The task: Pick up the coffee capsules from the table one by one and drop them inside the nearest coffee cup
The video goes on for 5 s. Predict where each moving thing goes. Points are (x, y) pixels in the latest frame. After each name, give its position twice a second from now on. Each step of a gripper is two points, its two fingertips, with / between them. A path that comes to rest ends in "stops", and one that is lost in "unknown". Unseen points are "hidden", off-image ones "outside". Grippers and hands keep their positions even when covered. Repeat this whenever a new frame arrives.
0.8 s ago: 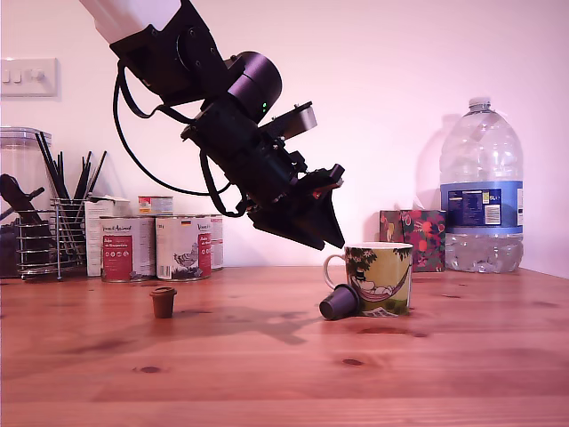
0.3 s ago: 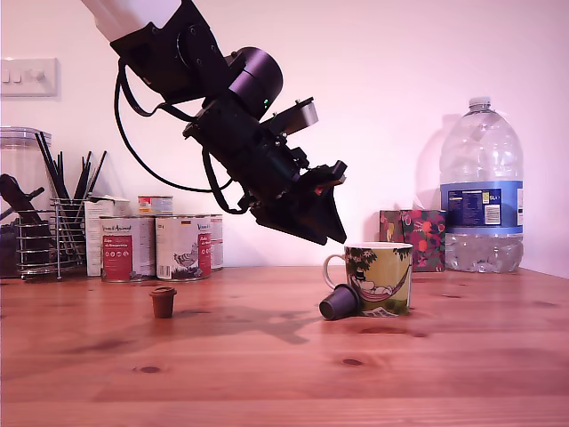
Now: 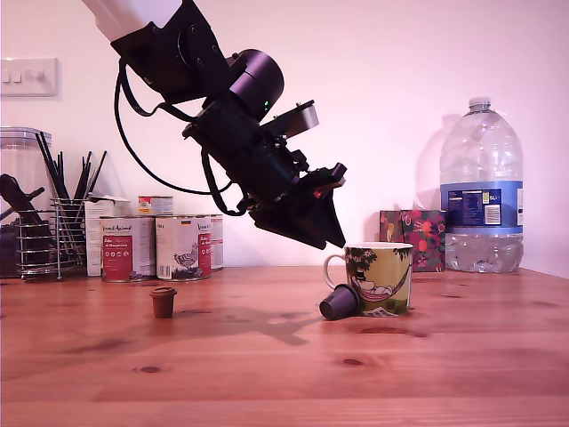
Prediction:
dark purple coffee capsule: (340, 302) (340, 302) (340, 302) (340, 302) (340, 302) (340, 302) (344, 302) (346, 302) (343, 282) (340, 230) (350, 193)
gripper: (329, 246)/(346, 244) (326, 251)/(343, 249) (308, 255)/(326, 255) (309, 258)/(327, 258) (325, 247)/(345, 246) (329, 292)/(363, 292) (333, 302)/(369, 304) (341, 315)/(354, 316) (334, 312)/(346, 313) (329, 230)/(341, 230) (340, 197)/(352, 195)

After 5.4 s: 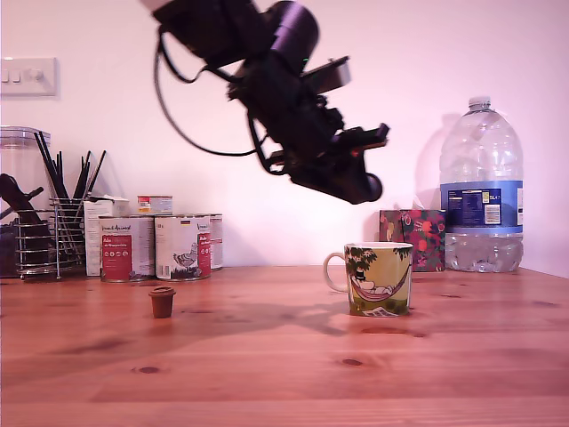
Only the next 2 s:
dark purple coffee capsule: (366, 187) (373, 211) (378, 230) hidden hidden
gripper: (359, 198)/(371, 196) (368, 240)/(380, 240) (368, 241)/(381, 241) (369, 234)/(388, 234) (365, 192)/(366, 192)

